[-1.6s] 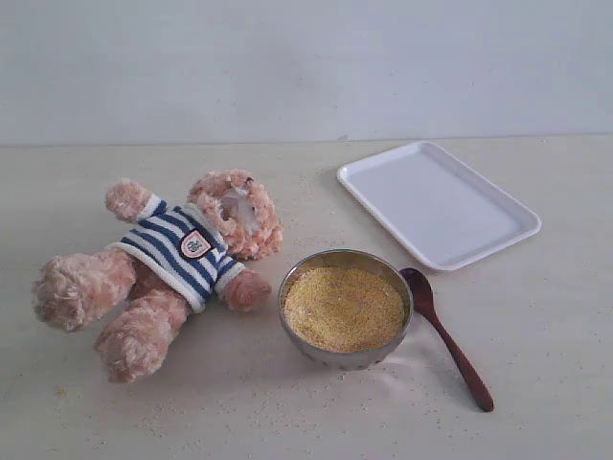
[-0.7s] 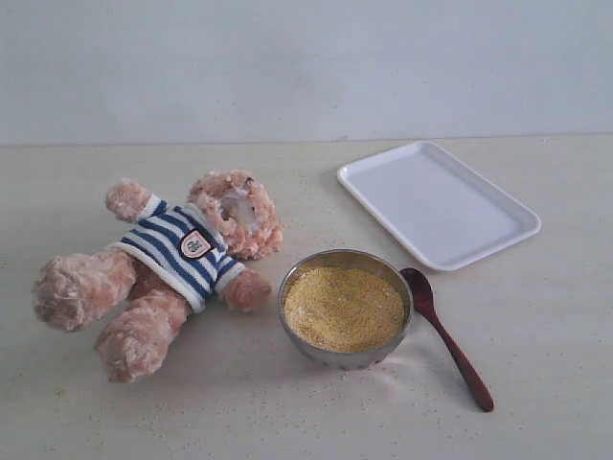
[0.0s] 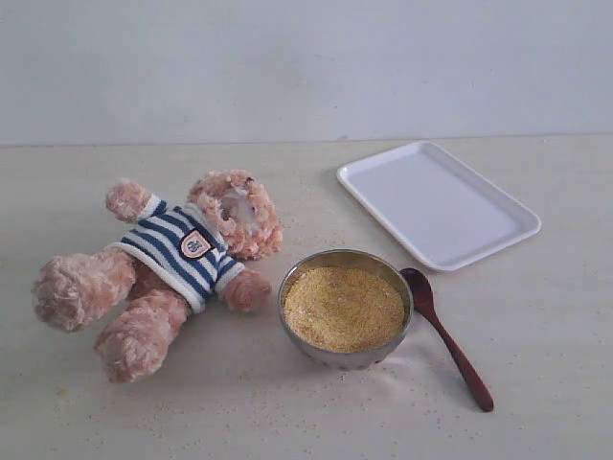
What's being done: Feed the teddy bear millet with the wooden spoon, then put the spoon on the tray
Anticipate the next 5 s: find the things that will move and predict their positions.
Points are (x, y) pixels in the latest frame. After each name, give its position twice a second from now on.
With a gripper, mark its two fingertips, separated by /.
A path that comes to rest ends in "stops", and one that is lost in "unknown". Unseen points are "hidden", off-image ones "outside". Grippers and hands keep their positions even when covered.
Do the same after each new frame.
teddy bear in striped sweater: (165, 268) (165, 268) (165, 268) (165, 268) (165, 268) (165, 268) (165, 268) (180, 270) (179, 264) (134, 249) (79, 288)
robot's left gripper: outside outside (13, 207)/(17, 207) (85, 160)/(144, 149) (94, 222)/(152, 221) (122, 231)/(174, 230) (143, 245)/(190, 244) (168, 252)/(214, 254) (181, 277)/(208, 268) (146, 230)/(174, 224) (59, 282)/(83, 279)

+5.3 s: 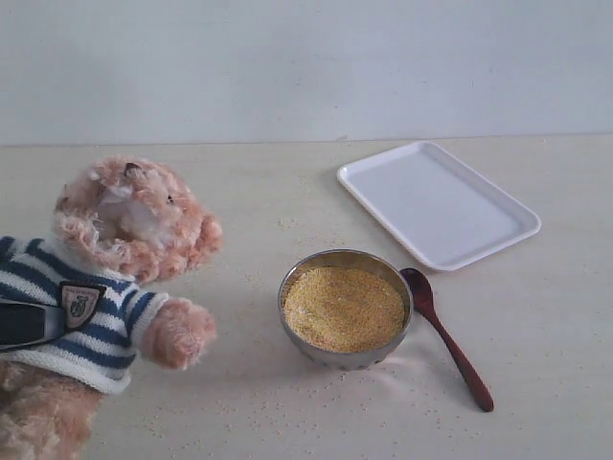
teddy bear in striped sweater: (75, 326) (76, 341) (80, 339) stops
robot's left gripper: (56, 333)/(74, 321) (65, 367)/(84, 349) (73, 356)/(89, 337) (79, 353)/(93, 334) (70, 354)/(87, 335) stops
robot's right gripper: outside outside outside outside outside outside outside outside outside outside (471, 369)/(517, 335)

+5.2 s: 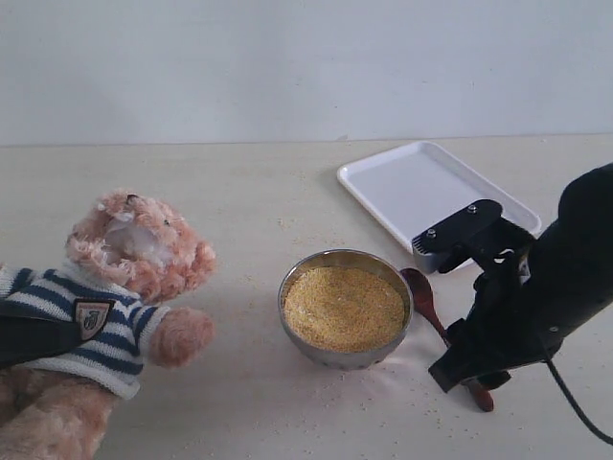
dark wooden spoon: (445, 335) (445, 335) (445, 335) (449, 330) (453, 324) (457, 319) hidden hidden hidden hidden hidden
robot's right gripper: (453, 379)/(495, 346) (421, 357)/(466, 335) (430, 385)/(475, 363) (432, 382)/(479, 362) (454, 375)/(469, 369) (471, 350)/(487, 343) (537, 288)/(552, 275) (513, 278)/(522, 257) (456, 293)/(457, 272) (445, 306)/(445, 286) (432, 347)/(436, 327)

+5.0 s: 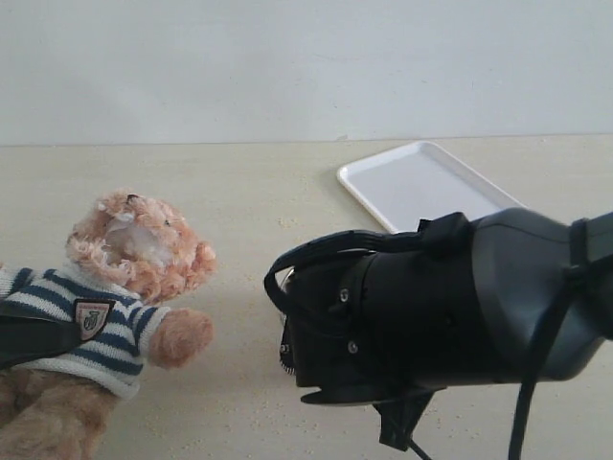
dark wooden spoon: hidden hidden hidden hidden (375, 321) (378, 316) (372, 309) (384, 308) (387, 305) (343, 300) (279, 285)
robot's right gripper: (432, 347)/(436, 327) (406, 346)/(413, 327) (400, 363)/(410, 346) (401, 344)/(414, 327) (395, 346)/(410, 331) (377, 354)/(393, 341) (397, 348)/(414, 337) (395, 338)/(413, 329) (411, 337)/(429, 328) (368, 326)/(385, 311) (301, 321)/(317, 301)

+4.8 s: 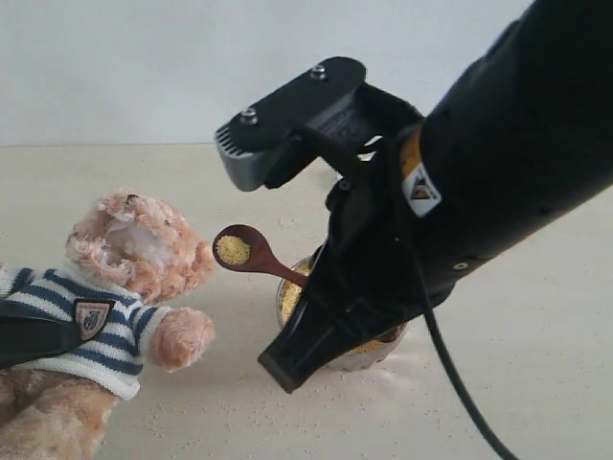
dark wooden spoon: (299, 280) (247, 272) (198, 252) hidden hidden hidden hidden hidden hidden (274, 211) (316, 316)
robot's right gripper: (324, 317)/(341, 298) (244, 317)/(260, 296) (210, 283)/(227, 262) (205, 284)/(220, 264) (243, 265)/(250, 245) (224, 257)/(226, 234) (244, 268)/(245, 246) (250, 235)/(256, 212) (232, 241)/(236, 217) (299, 256)/(315, 236) (345, 368)/(362, 353)

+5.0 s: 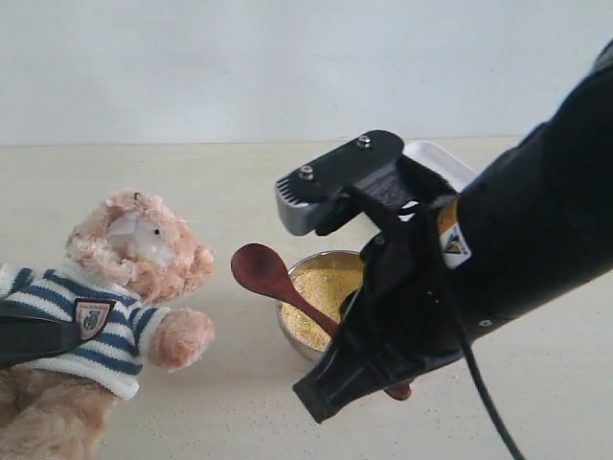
dark wooden spoon: (314, 316) (346, 310) (378, 305) (407, 301) (423, 282) hidden hidden hidden hidden hidden (391, 301)
robot's right gripper: (340, 364)/(357, 349) (390, 381)/(406, 366) (429, 354)/(445, 341) (443, 353)/(457, 338) (471, 303)/(479, 282) (478, 294)/(478, 273) (449, 306)/(447, 286) (433, 320)/(433, 300) (426, 348)/(427, 327) (425, 356)/(429, 336) (424, 331)/(432, 313)

